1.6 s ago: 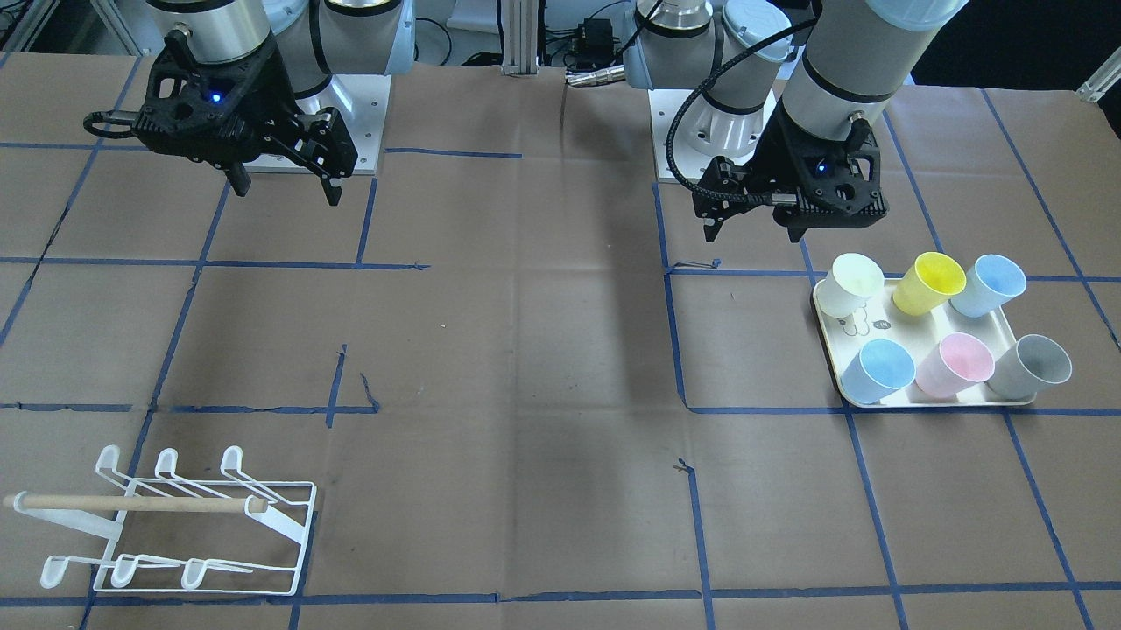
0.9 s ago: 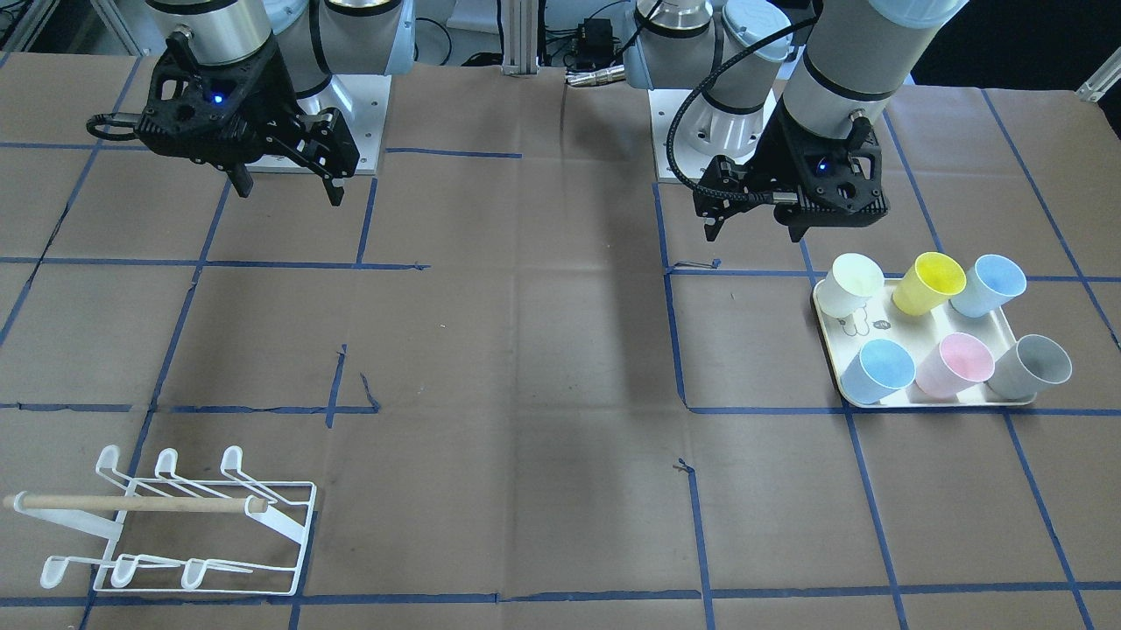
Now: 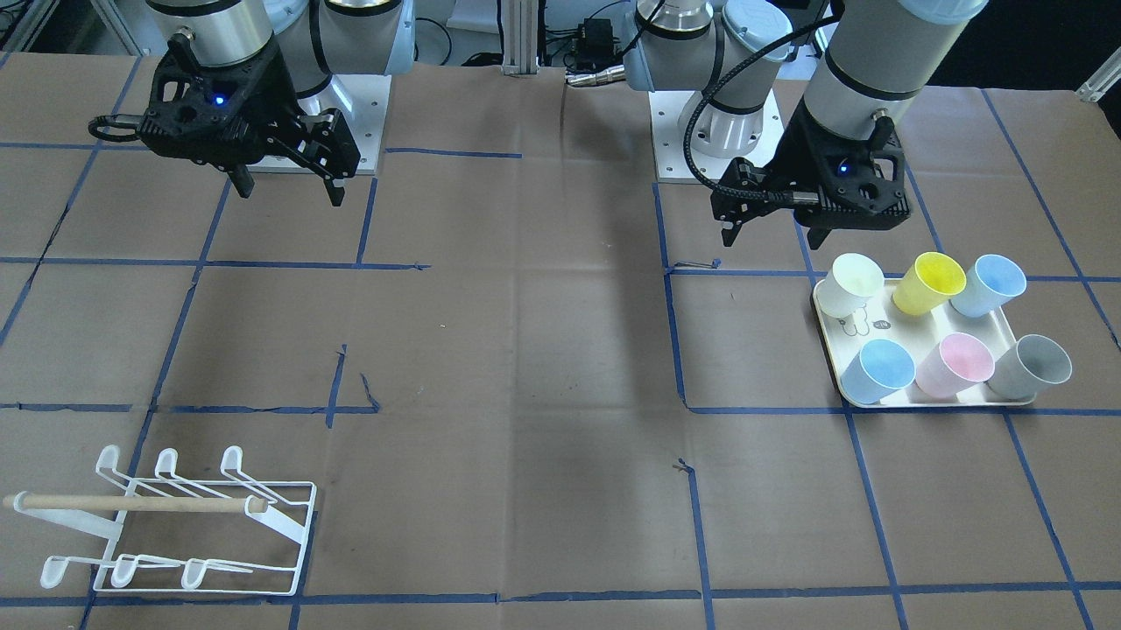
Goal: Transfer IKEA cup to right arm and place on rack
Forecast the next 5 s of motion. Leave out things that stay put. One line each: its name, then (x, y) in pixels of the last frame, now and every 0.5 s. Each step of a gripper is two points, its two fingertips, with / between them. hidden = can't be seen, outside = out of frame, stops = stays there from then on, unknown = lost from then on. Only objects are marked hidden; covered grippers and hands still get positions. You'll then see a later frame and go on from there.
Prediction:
light blue cup: (878, 371) (878, 371) (878, 371) (878, 371) (878, 371) (878, 371) (878, 371) (878, 371) (878, 371) (912, 349) (924, 339)
robot's left gripper: (823, 248)/(746, 246) (914, 258)/(839, 258) (951, 260)/(878, 261) (965, 281)/(894, 284) (939, 318)/(873, 322) (904, 361)/(843, 365) (896, 366)/(836, 369) (879, 363)/(833, 365) (861, 364)/(854, 365) (882, 338)/(881, 338) (928, 312)/(926, 312)
robot's right gripper: (336, 201)/(254, 193) (336, 200)/(253, 193) (336, 201)/(253, 193) (336, 200)/(253, 193) (337, 201)/(254, 193) (337, 201)/(254, 194) (336, 202)/(253, 194) (337, 202)/(254, 194) (352, 221)/(270, 218) (413, 253)/(338, 269) (474, 222)/(409, 263)

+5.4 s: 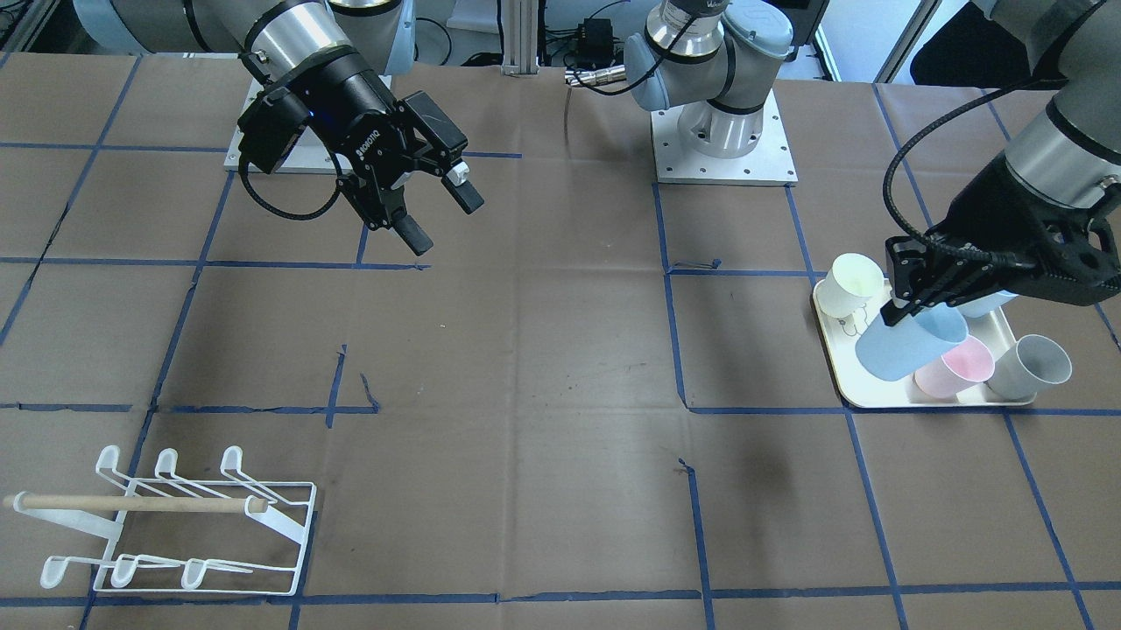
light blue cup: (911, 343) (785, 385) (685, 367) (593, 334) (564, 320) (535, 306) stops
robot's left gripper: (893, 319)/(891, 319) (780, 352)/(778, 351) (670, 338)/(669, 336) (592, 298)/(591, 296) (538, 278)/(537, 276) (531, 271)/(530, 269) stops
robot's right gripper: (476, 211)/(429, 250) (463, 188)/(447, 226) (452, 188)/(451, 219) (446, 197)/(448, 224) (436, 203)/(444, 226) (424, 215)/(435, 234) (418, 218)/(431, 238) (444, 247)/(451, 260) (462, 266)/(465, 276) (483, 288)/(484, 293) (500, 304)/(501, 306)

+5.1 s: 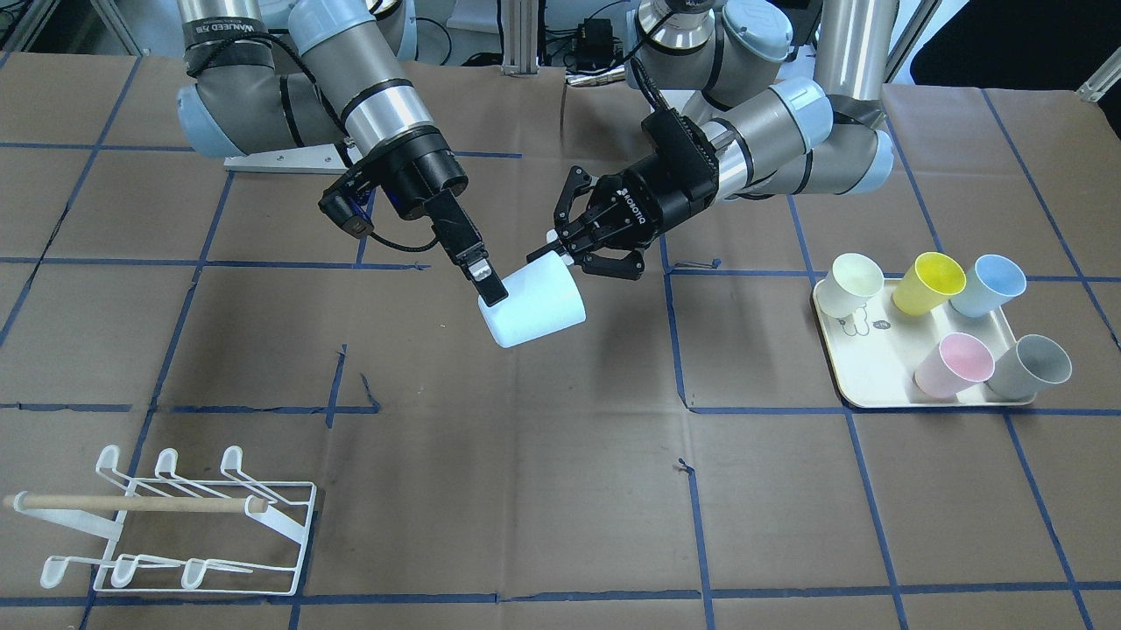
light blue cup: (532, 303) (532, 303) (532, 303) (534, 299) (535, 298) (491, 320) (403, 364) (316, 407) (239, 460) (164, 515) (133, 550)
robot's left gripper: (531, 268)/(529, 266) (531, 268)/(530, 266) (531, 268)/(529, 266) (534, 272)/(530, 267) (557, 294)/(527, 246) (647, 319)/(594, 247) (753, 379)/(688, 318) (806, 405)/(730, 372) (820, 326)/(739, 320) (815, 237)/(738, 241) (829, 195)/(754, 198)
robot's right gripper: (503, 306)/(504, 309) (521, 317)/(519, 318) (526, 323)/(524, 323) (530, 325)/(527, 325) (530, 325)/(528, 325) (521, 333)/(520, 333) (431, 374)/(425, 380) (300, 439)/(263, 444) (226, 505)/(166, 504) (158, 559)/(84, 557) (148, 575)/(72, 572)

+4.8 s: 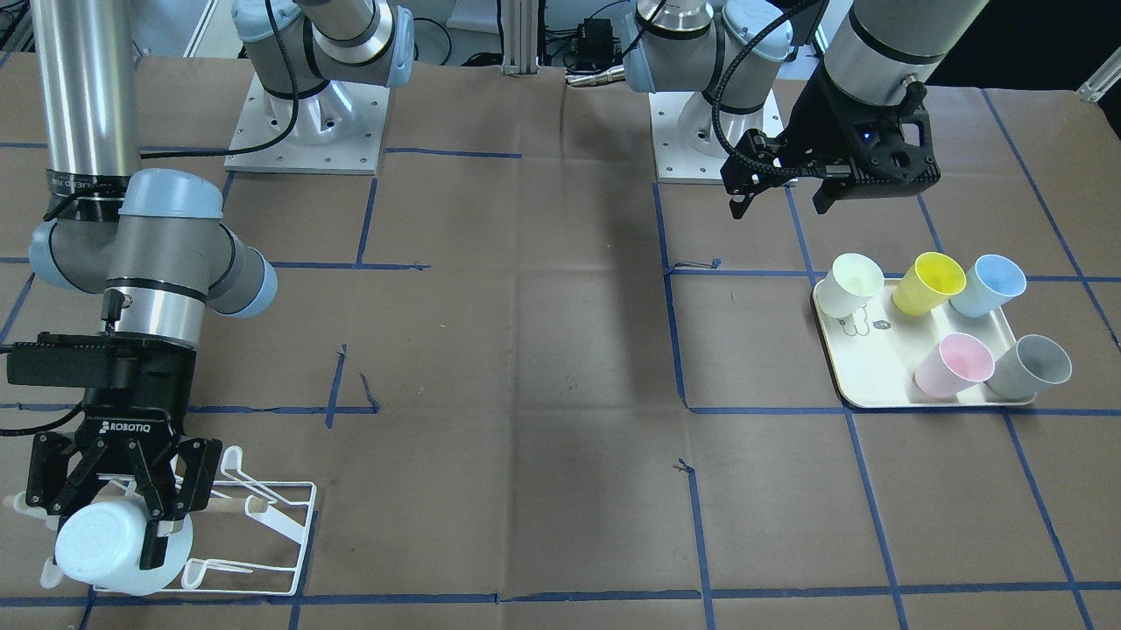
light blue cup: (123, 546) (146, 554) (168, 561) (189, 567) (210, 573) stops
white cup: (849, 285) (849, 285) (849, 285) (849, 285) (849, 285) (849, 285) (851, 286) (860, 288) (901, 283) (920, 295) (893, 338)
robot's left gripper: (814, 210)/(739, 215) (853, 181)/(782, 181) (897, 192)/(833, 187) (905, 226)/(844, 221) (876, 259)/(819, 256) (862, 278)/(808, 276) (863, 276)/(815, 275) (845, 277)/(840, 277) (872, 271)/(870, 271) (927, 263)/(925, 263) (929, 293)/(927, 292)
robot's right gripper: (143, 571)/(66, 568) (162, 581)/(88, 578) (189, 585)/(118, 583) (197, 586)/(128, 585) (209, 576)/(113, 574) (209, 572)/(110, 571) (198, 525)/(84, 528) (234, 396)/(120, 403) (319, 285)/(246, 312) (391, 244)/(359, 288) (401, 254)/(402, 295)

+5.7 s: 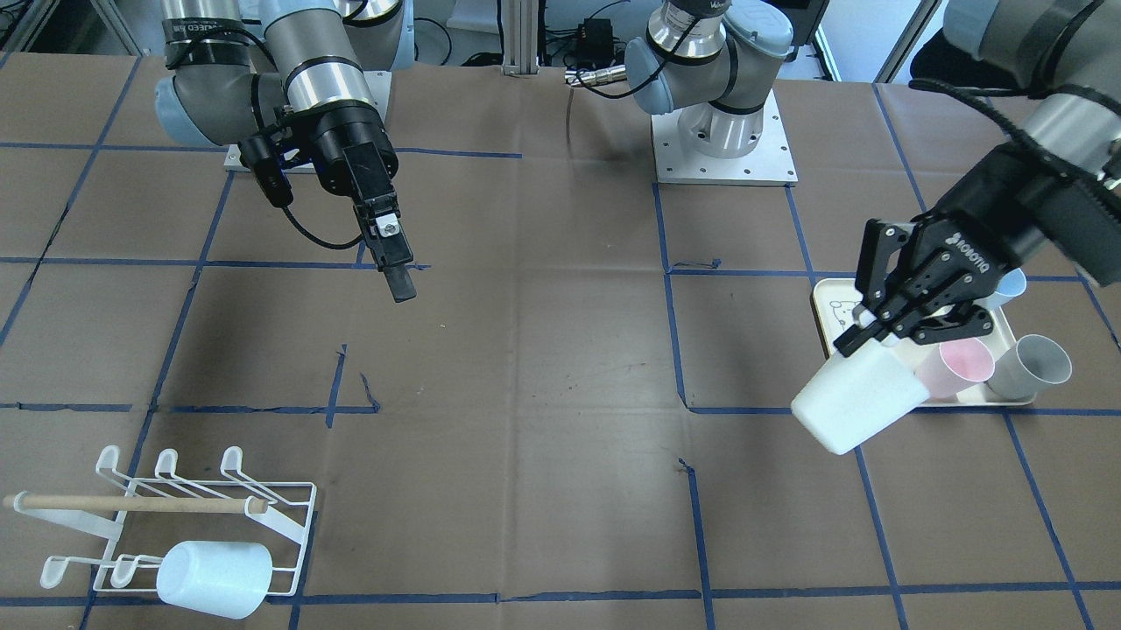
white cup: (858, 397) (737, 377) (616, 356) (559, 345) (545, 341) stops
robot's left gripper: (795, 373)/(793, 371) (661, 371)/(659, 369) (583, 322)/(581, 319) (547, 307)/(545, 305) (543, 307)/(542, 305) (543, 307)/(542, 305) (544, 308)/(541, 305) (544, 308)/(541, 305) (544, 308)/(541, 305) (545, 310)/(540, 303) (561, 324)/(535, 283)
robot's right gripper: (400, 269)/(406, 301) (402, 284)/(407, 311) (406, 305)/(411, 322) (436, 309)/(441, 319) (471, 303)/(476, 311) (498, 325)/(499, 327) (516, 353)/(513, 349) (533, 370)/(528, 363) (539, 373)/(533, 366) (545, 374)/(539, 368) (550, 370)/(543, 366)

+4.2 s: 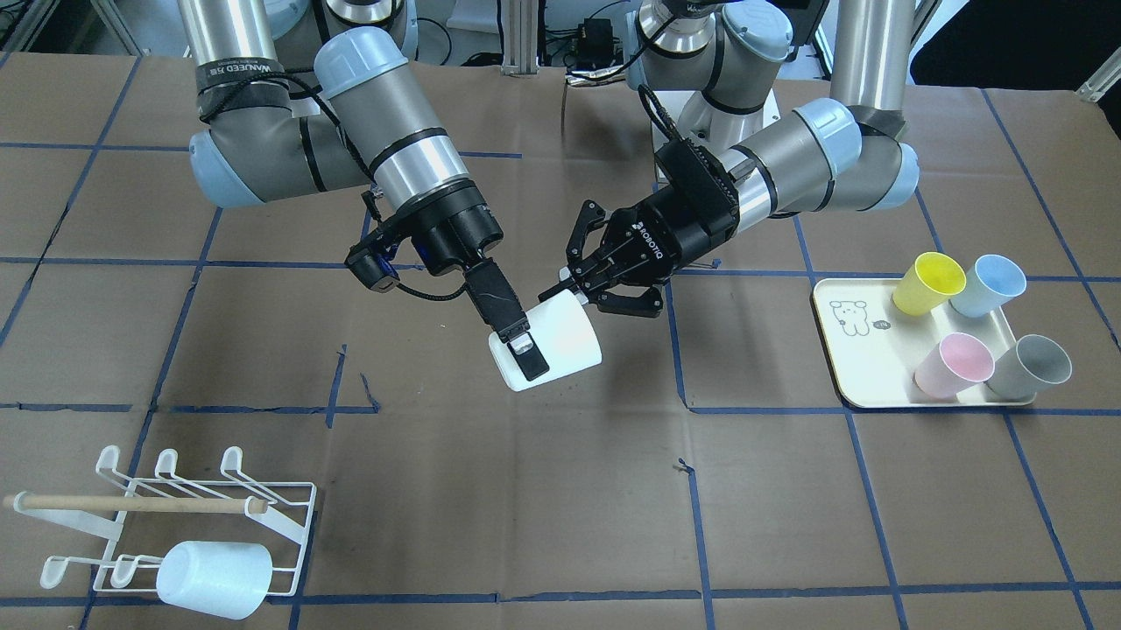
white cup: (545, 341) (549, 337) (536, 345) (518, 357) (387, 402) (221, 462) (93, 528) (17, 566) (19, 573) (24, 579) (49, 579)
robot's left gripper: (544, 308)/(542, 305) (546, 311)/(540, 301) (570, 331)/(535, 276) (656, 356)/(601, 282) (755, 393)/(688, 326) (844, 437)/(762, 389) (840, 349)/(750, 333) (812, 253)/(732, 254) (799, 233)/(725, 237) (815, 243)/(738, 249) (807, 245)/(728, 250)
robot's right gripper: (540, 374)/(535, 368) (547, 372)/(541, 367) (551, 370)/(544, 365) (537, 382)/(530, 376) (394, 441)/(383, 439) (216, 488)/(171, 493) (64, 550)/outside outside outside (22, 606)/outside (43, 593)/outside

